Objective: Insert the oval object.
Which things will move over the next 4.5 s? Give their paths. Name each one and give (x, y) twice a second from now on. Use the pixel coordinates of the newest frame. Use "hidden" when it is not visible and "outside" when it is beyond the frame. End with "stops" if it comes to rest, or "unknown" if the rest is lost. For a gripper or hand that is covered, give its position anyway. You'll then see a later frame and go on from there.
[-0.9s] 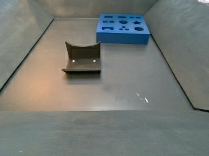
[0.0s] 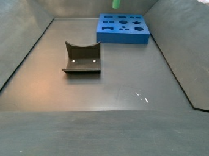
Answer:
green oval peg: (116, 4) (119, 5) (122, 6) (123, 5) (124, 6) (123, 8) stops

